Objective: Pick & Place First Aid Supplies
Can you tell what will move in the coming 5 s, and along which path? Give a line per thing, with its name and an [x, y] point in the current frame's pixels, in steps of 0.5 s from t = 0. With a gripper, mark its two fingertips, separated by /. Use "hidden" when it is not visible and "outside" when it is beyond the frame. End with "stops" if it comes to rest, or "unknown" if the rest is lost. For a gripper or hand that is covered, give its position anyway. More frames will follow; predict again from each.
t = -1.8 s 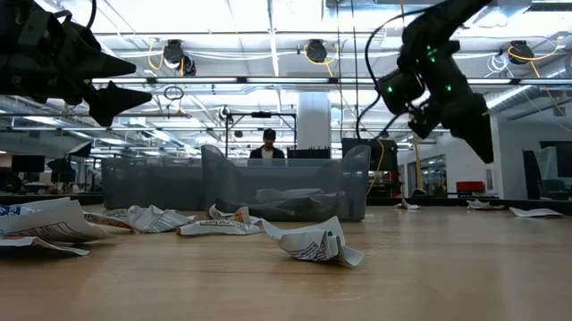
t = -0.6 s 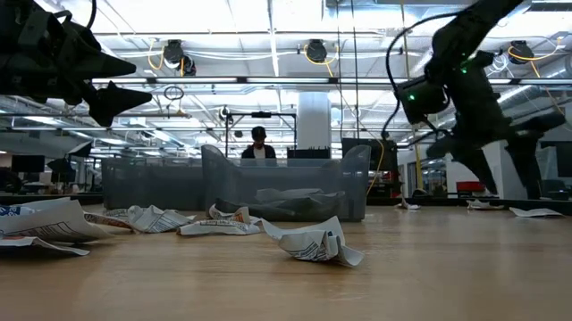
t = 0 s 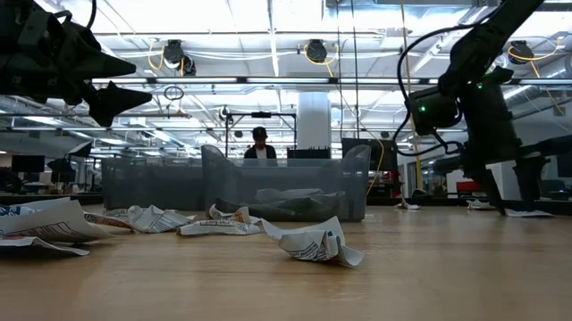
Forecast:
flat white paper scrap: [528, 213] [495, 185] [456, 144] [428, 138] [348, 137] [304, 154] [296, 176] hidden hidden hidden hidden
robot's right gripper: [505, 211]/[527, 206] [491, 186]/[492, 186] [442, 133]/[442, 133] [435, 131]/[435, 131] [350, 133]/[350, 133] [300, 147]/[300, 147] [293, 177]/[293, 177] [292, 177]/[291, 176] [289, 144]/[302, 147] [302, 138]/[317, 141] [354, 147]/[369, 148]

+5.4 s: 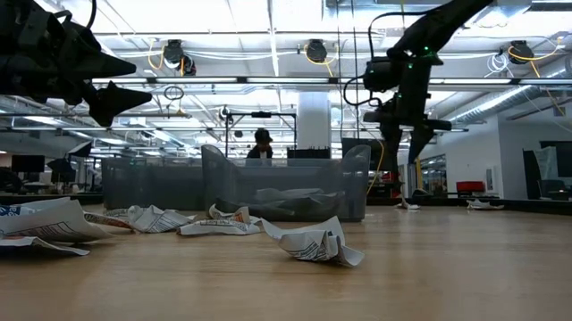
small crumpled paper scrap: [407, 204] [407, 204] [407, 204] [412, 193] [395, 168] [378, 143] [329, 130] [303, 145] [304, 177] hidden hidden
robot's right gripper: [389, 153]/[406, 153] [390, 180]/[406, 180] [399, 201]/[408, 199] [408, 190]/[408, 190] [417, 147]/[417, 147] [392, 129]/[392, 129] [337, 126]/[337, 126] [301, 128]/[301, 128] [305, 181]/[305, 181] [308, 185]/[306, 181] [298, 141]/[307, 140]

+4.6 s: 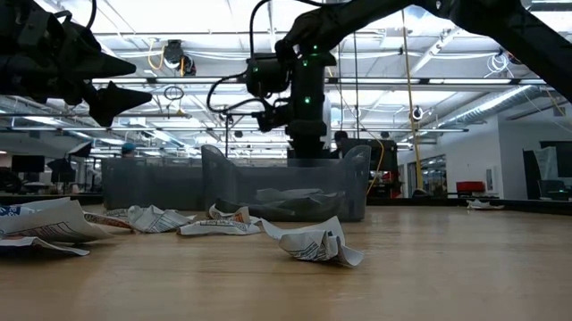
curled white paper scrap: [485, 205] [485, 205] [485, 205] [485, 205] [485, 205] [485, 205] [475, 206] [474, 193] [432, 165] [389, 137] [347, 118]
robot's right gripper: [307, 181]/[305, 176] [298, 136]/[310, 137] [335, 137]/[350, 138] [423, 145]/[441, 141] [463, 163]/[485, 158] [462, 195]/[485, 191] [475, 197]/[476, 197] [472, 182]/[472, 182] [447, 143]/[447, 143] [418, 119]/[418, 119] [345, 111]/[345, 111]

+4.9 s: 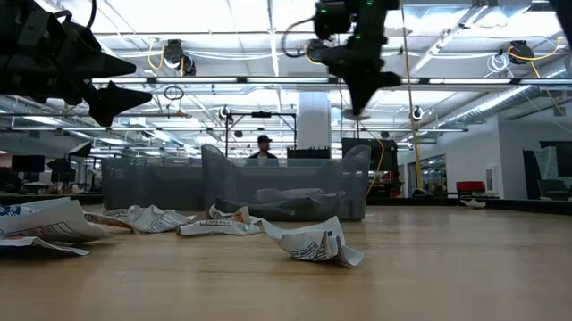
curled white paper scrap: [356, 115] [310, 128] [289, 148] [286, 172] hidden hidden hidden hidden hidden hidden hidden
robot's right gripper: [360, 111]/[360, 111] [299, 114]/[299, 114] [290, 157]/[290, 157] [278, 165]/[281, 165] [275, 162]/[286, 163] [319, 141]/[328, 142] [383, 147]/[393, 148] [442, 155]/[456, 151] [440, 163]/[455, 160] [459, 186]/[473, 178] [469, 186]/[475, 182]

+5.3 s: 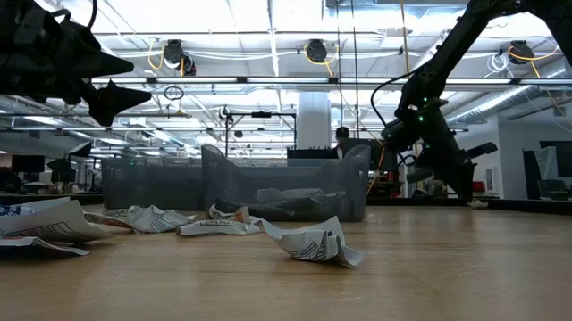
small folded paper scrap: [477, 203] [479, 203] [481, 202] [475, 187] [461, 164] [440, 145] [367, 140] [304, 130] [287, 165] hidden hidden
robot's right gripper: [470, 188]/[470, 187] [464, 191]/[474, 185] [472, 191]/[479, 185] [481, 195]/[481, 195] [461, 154]/[461, 154] [454, 123]/[455, 123] [383, 140]/[383, 140] [308, 122]/[308, 122] [296, 164]/[296, 164] [285, 175]/[288, 174] [241, 114]/[253, 117]

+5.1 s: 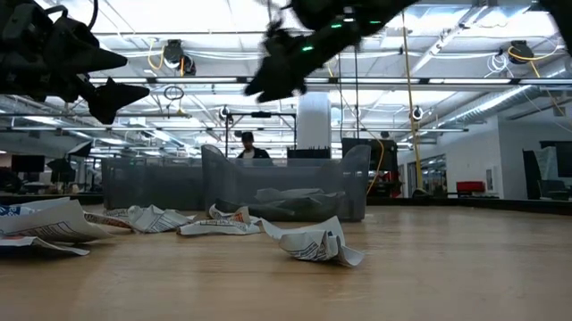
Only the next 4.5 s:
robot's left gripper: [149, 91]/[127, 61] [150, 98]/[128, 69] [150, 100]/[128, 71] [150, 100]/[128, 71] [150, 100]/[128, 71] [150, 100]/[128, 71] [150, 100]/[128, 71] [150, 100]/[129, 71] [146, 96]/[137, 71] [153, 45]/[149, 13]
robot's right gripper: [242, 93]/[254, 98] [349, 67]/[353, 66] [405, 66]/[409, 70] [424, 78]/[431, 86] [430, 102]/[438, 113] stops

